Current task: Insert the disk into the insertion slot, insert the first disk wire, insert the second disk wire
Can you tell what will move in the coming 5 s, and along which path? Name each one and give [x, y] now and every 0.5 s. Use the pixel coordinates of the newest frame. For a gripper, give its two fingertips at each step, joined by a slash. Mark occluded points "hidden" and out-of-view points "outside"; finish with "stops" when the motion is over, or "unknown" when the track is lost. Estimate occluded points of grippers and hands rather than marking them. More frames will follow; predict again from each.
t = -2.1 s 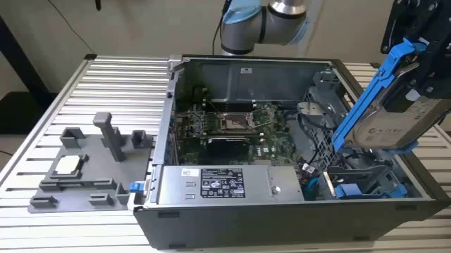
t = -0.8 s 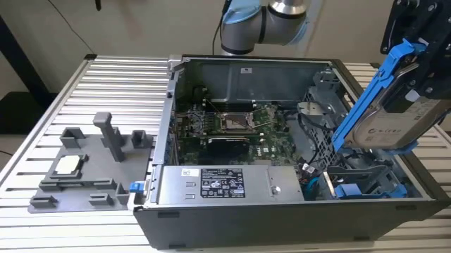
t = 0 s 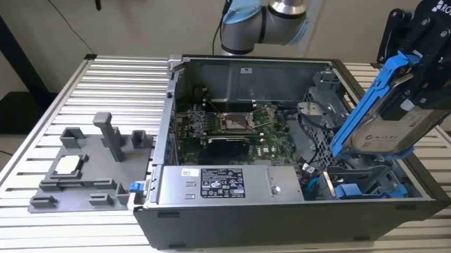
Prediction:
hard disk in blue caddy: [400, 111] [400, 115] [401, 119] [402, 122] [402, 125] [402, 131] [399, 136] [397, 141] [394, 145] [391, 148] [388, 150]
gripper: [378, 105]/[388, 118] [380, 110]/[390, 123] [381, 115]/[391, 128] [381, 115]/[391, 128] [382, 117]/[392, 130] [383, 123]/[393, 137] [381, 129]/[391, 142] [378, 133]/[388, 146] [376, 137]/[386, 151] [374, 140]/[384, 154] [372, 141]/[381, 154]

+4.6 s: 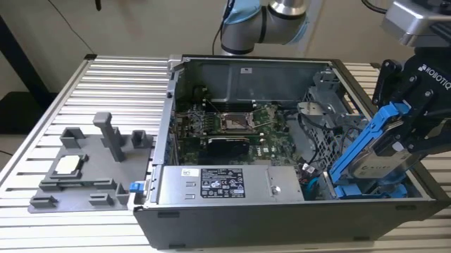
hard disk in blue caddy: [390, 149] [387, 151] [384, 153] [381, 156] [378, 159] [375, 162] [374, 164] [374, 164] [372, 167] [368, 172] [363, 178]
gripper: [374, 141]/[383, 154] [372, 142]/[381, 155] [369, 145]/[378, 158] [367, 148]/[375, 161] [364, 152]/[372, 165] [361, 156]/[369, 168] [361, 156]/[369, 169] [361, 156]/[369, 169] [359, 151]/[372, 173] [358, 148]/[374, 175] [360, 153]/[371, 171]

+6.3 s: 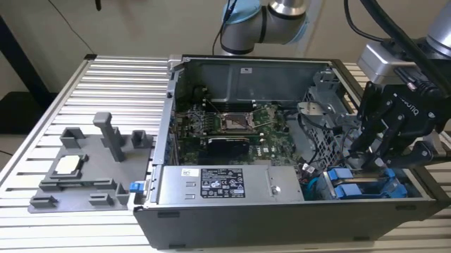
gripper: [358, 151]/[369, 169] [360, 149]/[371, 167] [363, 149]/[375, 167] [367, 148]/[379, 166] [372, 148]/[385, 166] [377, 148]/[391, 166] [381, 148]/[395, 166] [385, 148]/[399, 166] [386, 148]/[401, 165] stops

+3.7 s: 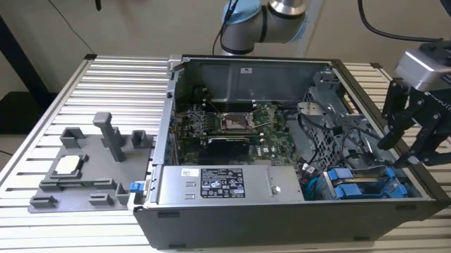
gripper: [385, 148]/[400, 165] [386, 147]/[401, 165] [386, 146]/[401, 164] [386, 144]/[401, 161] [387, 143]/[402, 160] [388, 142]/[403, 158] [386, 138]/[401, 154] stops

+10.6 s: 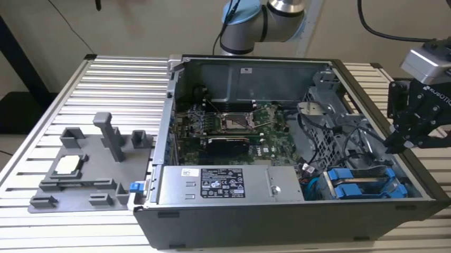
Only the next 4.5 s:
black disk cable: [358, 129] [358, 129] [358, 129] [358, 129] [357, 131] [356, 132] [356, 134] [356, 136] stops
gripper: [391, 146]/[395, 150] [391, 146]/[395, 150] [391, 146]/[395, 150] [390, 146]/[395, 151] [389, 149]/[393, 153] [388, 152]/[393, 157] [389, 157]/[393, 162] [391, 162]/[395, 167] [392, 168]/[397, 173] [387, 168]/[392, 173]

